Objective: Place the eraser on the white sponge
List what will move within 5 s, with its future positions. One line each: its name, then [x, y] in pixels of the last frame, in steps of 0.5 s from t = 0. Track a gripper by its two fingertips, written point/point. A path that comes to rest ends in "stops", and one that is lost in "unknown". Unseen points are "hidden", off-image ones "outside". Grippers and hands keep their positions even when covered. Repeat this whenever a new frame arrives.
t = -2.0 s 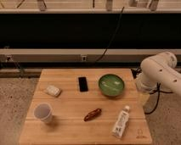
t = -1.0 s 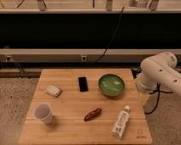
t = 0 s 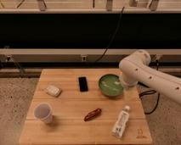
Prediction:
robot's right gripper: [126, 100]/[120, 81] [117, 97]/[110, 79] [109, 94]/[101, 77] [103, 92]/[94, 76] [99, 90]/[90, 75] [97, 89]/[87, 74] [95, 87]/[85, 74] [94, 87]/[83, 74] [93, 87]/[82, 75] [92, 87]/[81, 76] [92, 88]/[80, 77]

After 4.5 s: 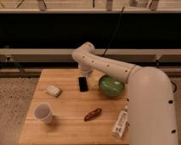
robot's right gripper: [92, 87]/[81, 76] [92, 88]/[80, 77] [92, 87]/[79, 78] [91, 88]/[79, 79] [91, 90]/[79, 81] [91, 91]/[79, 82] [90, 91]/[79, 83] [89, 91]/[79, 84] [85, 89]/[82, 87] [84, 88]/[83, 88] [81, 85]/[81, 84]

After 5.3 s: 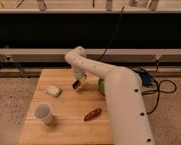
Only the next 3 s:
black rectangular eraser: [79, 82] [72, 82] [65, 84] [60, 85] [59, 85] [60, 85] [58, 85]
robot's right gripper: [80, 85]/[79, 84] [72, 85]/[71, 84] [65, 87]/[64, 87] [60, 89]/[59, 88] [60, 88]/[58, 88] [68, 90]/[55, 87] [64, 89]/[55, 87]

